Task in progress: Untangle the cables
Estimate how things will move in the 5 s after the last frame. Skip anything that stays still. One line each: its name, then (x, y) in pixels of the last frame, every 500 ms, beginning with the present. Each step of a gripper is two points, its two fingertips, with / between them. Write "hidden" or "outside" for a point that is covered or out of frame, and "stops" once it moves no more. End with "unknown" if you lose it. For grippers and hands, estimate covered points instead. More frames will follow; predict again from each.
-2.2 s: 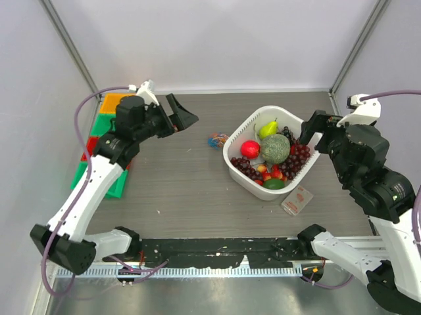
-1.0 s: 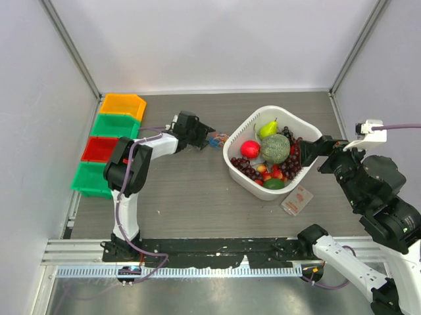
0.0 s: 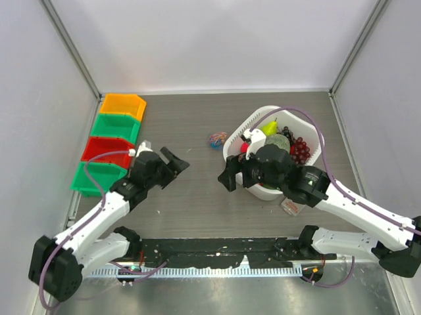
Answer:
orange cable: (218, 138) (219, 138) (215, 145) (199, 178) (192, 210) (191, 207) (199, 200) (203, 195) (215, 171) (205, 165) (189, 177)
blue cable: (216, 141) (217, 141) (213, 148) (195, 180) (182, 213) (183, 212) (187, 210) (188, 210) (225, 202) (219, 196) (190, 198)
white cable: (218, 139) (220, 138) (216, 144) (198, 176) (188, 207) (188, 208) (192, 206) (194, 205) (227, 197) (215, 192) (185, 196)
yellow cable: (220, 140) (221, 139) (217, 145) (200, 178) (190, 210) (191, 209) (194, 207) (196, 206) (226, 198) (213, 192) (184, 196)
robot's left gripper: (176, 176)/(188, 164) (207, 149)/(220, 135) (216, 143)/(216, 142) (200, 185)/(200, 185) (172, 204)/(187, 196) (173, 209)/(187, 202) (177, 209)/(193, 202) (176, 207)/(194, 199) (184, 201)/(202, 193) (174, 191)/(190, 185) (175, 181)/(189, 184)
robot's right gripper: (220, 177)/(240, 168) (251, 163)/(272, 157) (256, 162)/(279, 155) (216, 190)/(233, 180) (209, 214)/(221, 203) (200, 215)/(209, 209) (209, 202)/(209, 202) (215, 188)/(215, 188) (210, 122)/(210, 122) (193, 137)/(193, 137) (188, 162)/(188, 162)

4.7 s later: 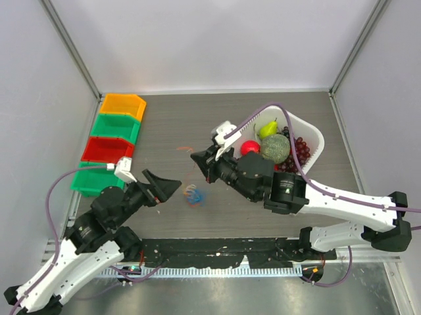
orange cable: (191, 175) (188, 177) (184, 179) (174, 170) (176, 162) (166, 129) (158, 112) (155, 113) (149, 112) (129, 98) (112, 94)
blue cable: (194, 196) (188, 198) (186, 199) (187, 187) (186, 198) (200, 203) (207, 206) (194, 208) (178, 200) (179, 191) (186, 195)
white cable: (190, 192) (182, 197) (176, 199) (179, 190) (183, 197) hidden hidden (177, 204) (174, 195) (174, 188) (182, 193)
yellow cable: (189, 192) (182, 198) (180, 200) (181, 192) hidden hidden hidden (174, 198) (171, 190) (174, 182) (187, 184)
robot's left gripper: (167, 186)/(181, 181) (180, 178)/(194, 185) (189, 162)/(190, 162) (173, 151)/(173, 151) (173, 136)/(173, 136) (148, 74)/(148, 74) (123, 42)/(123, 42) (137, 51)/(137, 51) (135, 49)/(135, 49) (103, 26)/(103, 25) outside
robot's right gripper: (192, 154)/(192, 154) (185, 160)/(185, 160) (185, 156)/(193, 152) (185, 200)/(198, 185) (178, 185)/(184, 181) (193, 199)/(205, 194) (200, 193)/(213, 190) (186, 195)/(201, 182) (163, 187)/(176, 172) (175, 185)/(179, 182) (194, 185)/(202, 182)

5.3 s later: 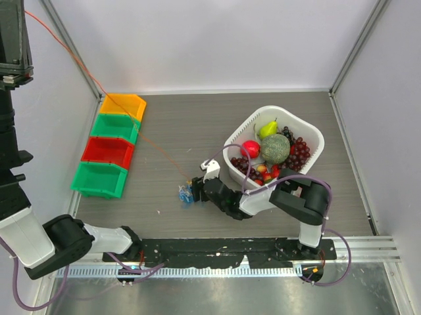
orange cable: (116, 102) (113, 102) (139, 122) (185, 157) (178, 157) (171, 160) (174, 168) (179, 168) (187, 165) (193, 167) (195, 172)
blue cable: (187, 195) (184, 201) (187, 198) (198, 194) (201, 201) stops
white cable: (184, 193) (179, 200) (179, 198) (193, 199) (200, 209) stops
yellow cable: (188, 184) (183, 192) (185, 194) (202, 200) (211, 211) stops
robot's left gripper: outside outside (110, 54)/(110, 54) (156, 139)/(156, 139) (159, 140)/(159, 140) (150, 155)/(150, 155) (163, 162)/(163, 161) (177, 158)/(177, 158) (195, 153)/(196, 153) (182, 156)/(202, 153) (187, 155)/(207, 159)
robot's right gripper: (191, 188)/(204, 183) (160, 187)/(171, 174) (169, 164)/(169, 164) (188, 135)/(188, 135) (181, 130)/(181, 130) (181, 145)/(182, 145) (177, 161)/(187, 155) (190, 160)/(203, 154) (209, 157)/(222, 149) (220, 167)/(233, 159) (223, 165)/(236, 157)

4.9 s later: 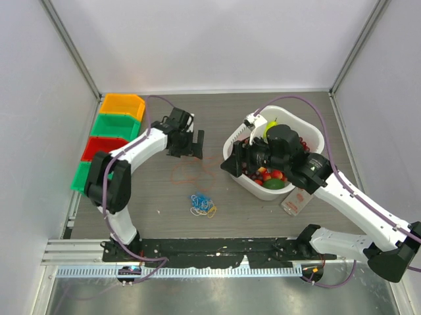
orange cable: (195, 172) (193, 172) (198, 175) (199, 172) (178, 156) (137, 135) (108, 123) (103, 126) (97, 123) (102, 143) (105, 151)
robot's left gripper: (182, 156)/(202, 158) (187, 154)/(207, 160) (187, 162)/(202, 166) (187, 161)/(187, 161) (155, 132)/(155, 132) (110, 95)/(110, 95) (78, 94)/(78, 94) (75, 113)/(75, 113) (66, 91)/(66, 91) (84, 125)/(84, 125) (90, 135)/(90, 135)

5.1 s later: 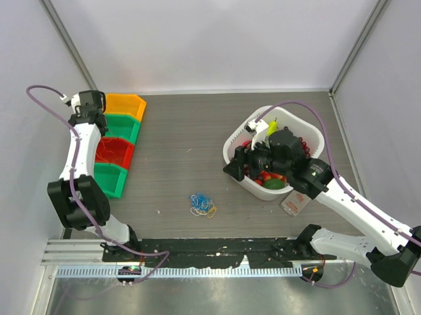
orange cable: (106, 152) (108, 158) (109, 157) (110, 154) (110, 156) (110, 160) hidden hidden hidden hidden hidden
robot's left gripper: (92, 138)/(92, 138) (92, 152)/(92, 152) (92, 152)/(92, 152) (95, 139)/(95, 139) (99, 153)/(101, 151) (88, 152)/(104, 136) (114, 176)/(123, 160) (119, 177)/(123, 163) (117, 175)/(118, 163) (117, 172)/(117, 168) (116, 164)/(116, 164)

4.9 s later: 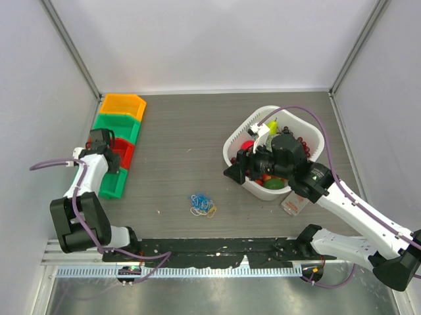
blue cable: (201, 201) (201, 201) (201, 201) (201, 201) (201, 201) (201, 201) (201, 201) (201, 203) (198, 197) (188, 177) (187, 178)
white cable: (200, 209) (200, 209) (200, 209) (200, 209) (200, 209) (200, 209) (200, 209) (199, 210) (197, 206) (196, 192) (201, 196)
yellow cable: (211, 211) (211, 211) (211, 211) (211, 211) (211, 211) (211, 211) (211, 211) (209, 214) (202, 209) (205, 203) (209, 197)
robot's left gripper: (116, 167)/(116, 167) (114, 150)/(114, 150) (116, 154)/(117, 154) (92, 149)/(102, 133) (104, 158)/(113, 146) (182, 171)/(195, 169) (192, 193)/(204, 193) (203, 193)/(203, 193) (204, 181)/(204, 181) (150, 113)/(150, 113) (150, 146)/(150, 146)
robot's right gripper: (225, 171)/(238, 163) (226, 170)/(238, 162) (226, 170)/(239, 161) (227, 170)/(240, 161) (227, 170)/(240, 161) (212, 192)/(222, 184) (213, 216)/(219, 213) (210, 208)/(216, 205) (208, 208)/(208, 208) (210, 204)/(210, 204) (211, 191)/(211, 191)

